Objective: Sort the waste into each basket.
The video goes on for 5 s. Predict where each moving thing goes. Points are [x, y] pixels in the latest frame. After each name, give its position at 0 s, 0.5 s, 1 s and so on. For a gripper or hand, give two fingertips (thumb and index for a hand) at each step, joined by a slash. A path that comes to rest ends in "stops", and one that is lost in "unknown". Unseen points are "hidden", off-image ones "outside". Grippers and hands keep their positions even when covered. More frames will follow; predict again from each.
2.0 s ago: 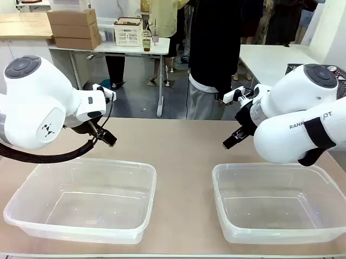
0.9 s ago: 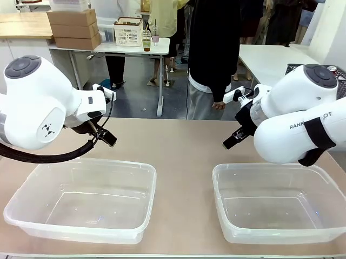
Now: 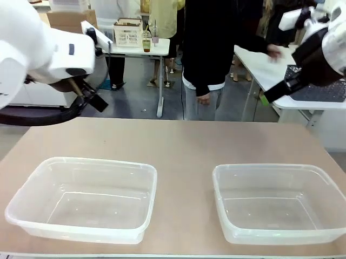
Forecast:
dark gray perforated basket: [317, 84] [317, 85] [294, 111] [285, 131] [285, 131] hidden hidden hidden hidden hidden hidden
crushed red can: hidden hidden [325, 115] [313, 145] [314, 145] hidden hidden hidden hidden hidden hidden
hand on the left: [207, 102]/[204, 105] [167, 100]/[165, 103] [167, 111]/[165, 116] [175, 108]/[172, 112] [192, 117]/[188, 121] outside outside outside outside outside outside
hand on the right: [273, 59]/[282, 57] [296, 66]/[303, 64] [293, 89]/[304, 90] [293, 110]/[305, 110] [292, 106]/[304, 107] outside outside outside outside outside outside
robot's left gripper: [102, 106]/[82, 86] [70, 98]/[56, 90] outside [13, 63]/[6, 75] [4, 100]/outside outside outside outside [3, 163]/outside [27, 161]/outside [40, 171]/[12, 171]
robot's right gripper: [290, 89]/[264, 99] [335, 95]/[331, 80] outside outside [276, 118]/[261, 98] [172, 195]/[136, 205] [179, 189]/[143, 193] [178, 190]/[142, 193] [178, 191]/[141, 193] [171, 185]/[134, 177] [168, 190]/[134, 184]

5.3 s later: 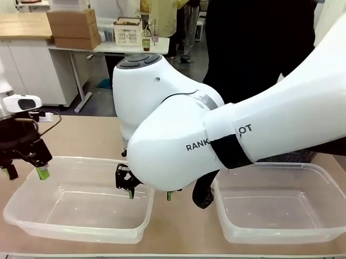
clear plastic bin: [84, 199] [84, 199] [84, 199] [82, 199] [85, 193] [92, 183] [112, 165] [136, 153] [166, 148] [185, 147] [186, 149]
crushed red can: hidden hidden hidden [295, 147] [293, 144] [292, 142] [292, 144] [291, 142] [286, 137] [282, 134] [280, 134]
crushed red can: hidden hidden hidden hidden hidden [282, 138] hidden hidden hidden [289, 140] [287, 137]
hand on the right: outside outside outside outside outside outside outside [288, 116]/[306, 129] [285, 119]/[299, 131] [282, 121]/[294, 135] [281, 121]/[293, 134]
robot's left gripper: [41, 180]/[14, 179] [43, 183]/[16, 182] [42, 187]/[34, 186] [40, 184]/[38, 184] [39, 182]/[37, 182] [42, 169]/[40, 169] [72, 134]/[70, 134] [71, 142]/[69, 143] [109, 134]/[107, 134] [133, 131]/[132, 131] [131, 133]/[129, 134]
robot's right gripper: [166, 197]/[132, 193] [164, 196]/[131, 192] [150, 204]/[145, 204] [152, 203]/[141, 202] [149, 204]/[147, 203] [164, 185]/[162, 185] [200, 154]/[198, 154] [200, 155]/[198, 155] [230, 145]/[228, 145] [246, 154]/[244, 154] [246, 152]/[244, 152]

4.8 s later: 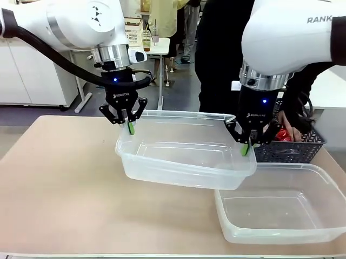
crushed red can: [280, 134] hidden hidden [187, 123] [178, 159] [178, 161] [179, 162] [174, 157] [164, 155] [171, 160] [163, 160]
crushed red can: [287, 140] [287, 132] [282, 135] [280, 131] hidden hidden [216, 69] [203, 147] [218, 152] stops
crushed black and silver can: hidden hidden hidden hidden hidden hidden hidden hidden hidden [212, 86] [193, 150]
hand on the left: outside outside [243, 96]/[242, 104] [199, 86]/[198, 97] [227, 97]/[224, 107] [232, 85]/[230, 98] [212, 68]/[212, 83] [201, 118]/[190, 122] [222, 85]/[224, 92] [226, 74]/[219, 91] [206, 103]/[184, 114]
hand on the right: [280, 122]/[292, 139] [282, 119]/[295, 125] [281, 118]/[292, 129] [280, 119]/[291, 135] [277, 117]/[285, 125] outside outside [275, 117]/[284, 122] [277, 100]/[284, 105] [244, 68]/[253, 76] [283, 81]/[289, 82]

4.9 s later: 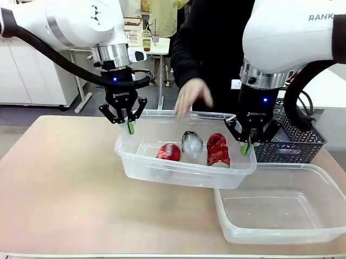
clear plastic bin: [186, 149] [186, 149] [184, 145] [172, 126] [162, 117] [161, 117] [161, 117] [163, 115] [166, 112] stops
crushed red can: [165, 160] [152, 159] [153, 157] [146, 137] [139, 127] [142, 128] [146, 128] [149, 127] [152, 124] [154, 123] [155, 123]
crushed red can: [218, 152] [218, 153] [217, 149] [203, 132] [191, 123] [190, 126] [191, 128] [194, 126] [196, 123] stops
crushed black and silver can: [192, 147] [193, 159] [196, 157] [184, 139] [173, 129] [174, 129] [175, 129] [178, 128] [179, 125] stops
hand on the left: [211, 106]/[184, 117] [188, 93]/[187, 103] [170, 100]/[165, 107] [147, 93]/[150, 108] [130, 86]/[145, 110] [127, 85]/[143, 110] [127, 84]/[143, 109] [126, 85]/[144, 110] [127, 82]/[147, 108] [129, 83]/[149, 107] [129, 83]/[149, 108]
hand on the right: [284, 81]/[290, 81] [281, 84]/[288, 85] [236, 100]/[245, 104] [209, 92]/[210, 110] [199, 86]/[194, 110] [198, 87]/[187, 112] [198, 87]/[185, 112] [201, 88]/[189, 111] [204, 87]/[192, 109] stops
robot's left gripper: [131, 133]/[129, 134] [131, 133]/[129, 134] [131, 133]/[129, 134] [126, 110]/[124, 110] [118, 107]/[116, 107] [117, 105]/[115, 105] [122, 104]/[109, 105] [129, 103]/[111, 105] [132, 94]/[106, 96] stops
robot's right gripper: [246, 152]/[244, 152] [246, 152]/[244, 152] [246, 152]/[244, 152] [225, 126]/[223, 126] [208, 120]/[207, 120] [210, 120]/[209, 120] [215, 120]/[204, 119] [224, 116]/[206, 112] [220, 107]/[197, 96] stops

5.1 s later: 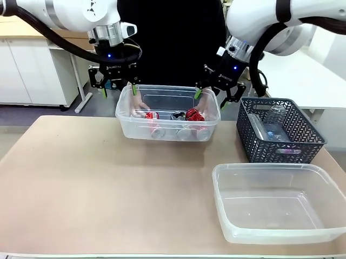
clear plastic bin: [168, 113] [164, 113] [144, 99] [99, 101] [50, 122] [51, 129] stops
crushed red can: [155, 124] [151, 124] [138, 107] [100, 102] [57, 117] [58, 125] stops
crushed red can: [198, 123] [194, 122] [169, 111] [108, 115] [40, 139] [44, 151] stops
crushed black and silver can: [181, 125] [177, 124] [155, 112] [102, 110] [45, 127] [49, 138] stops
plastic bottle with pink label and blue cap: [281, 146] [281, 146] [281, 146] [281, 146] [281, 146] [281, 146] [281, 146] [282, 144] [284, 136] [277, 136] [270, 135]
clear plastic bottle with black neck ring: [275, 120] [275, 120] [275, 120] [275, 120] [275, 120] [275, 120] [275, 120] [277, 118] [285, 115] [283, 127] [282, 129]
hand on the left: [129, 83]/[149, 108] [128, 83]/[146, 110] [102, 73]/[109, 100] [70, 79]/[74, 98] [46, 96]/[47, 98] [48, 95]/[36, 91] outside [256, 91]/[252, 101] [283, 126]/[278, 136] [279, 124]/[282, 135] [274, 120]/[275, 132]
hand on the right: [206, 88]/[194, 108] [200, 85]/[190, 110] [184, 77]/[176, 108] [159, 84]/[158, 107] [135, 103]/[142, 107] outside outside [269, 102]/[293, 107] [279, 108]/[297, 121] [272, 113]/[292, 129] [272, 113]/[292, 125]
robot's left gripper: [133, 94]/[107, 97] [132, 82]/[104, 88] [103, 86]/[73, 101] [113, 83]/[84, 97] [207, 143]/[172, 153] [215, 152]/[179, 158] [220, 181]/[185, 184] [237, 203]/[203, 203] [228, 202]/[213, 202] [224, 203]/[221, 203] [223, 203]/[222, 203]
robot's right gripper: [220, 108]/[197, 97] [241, 97]/[219, 78] [313, 107]/[300, 73] [303, 109]/[286, 78] outside/[345, 142] outside outside outside/[341, 183] outside/[345, 199] outside outside/[344, 206]

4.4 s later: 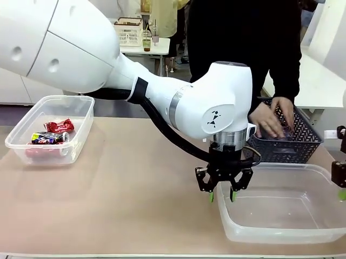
clear plastic bin: [284, 202] [283, 200] [283, 198] [261, 190] [207, 171] [184, 163] [188, 163] stops
plastic bottle with pink label and blue cap: [278, 136] [272, 136] [265, 135] [261, 135] hidden hidden hidden hidden [251, 100] [214, 143] [202, 166]
clear plastic bottle with black neck ring: [283, 127] [282, 128] [281, 130] [281, 131] hidden hidden hidden hidden hidden [288, 122] [263, 129]
hand on the left: [280, 125]/[283, 136] [275, 121]/[276, 133] [269, 117]/[270, 129] [266, 115]/[265, 127] [266, 114]/[263, 125] [262, 111]/[258, 122] [258, 112]/[254, 121] [255, 108]/[252, 117] [249, 90]/[247, 105] [221, 103]/[215, 114] [209, 111]/[201, 120]
hand on the right: [272, 113]/[292, 130] [272, 113]/[292, 126] [272, 112]/[292, 122] [272, 112]/[292, 120] outside outside outside outside outside outside outside
robot's left gripper: [230, 201]/[215, 202] [224, 203]/[220, 203] [223, 201]/[221, 201] [205, 187]/[204, 187] [141, 164]/[140, 164] [115, 163]/[113, 163] [119, 162]/[117, 162] stops
robot's right gripper: outside/[345, 200] outside/[344, 206] outside/[344, 206] [343, 203]/[339, 202] [286, 185]/[283, 184] [253, 162]/[250, 161] stops

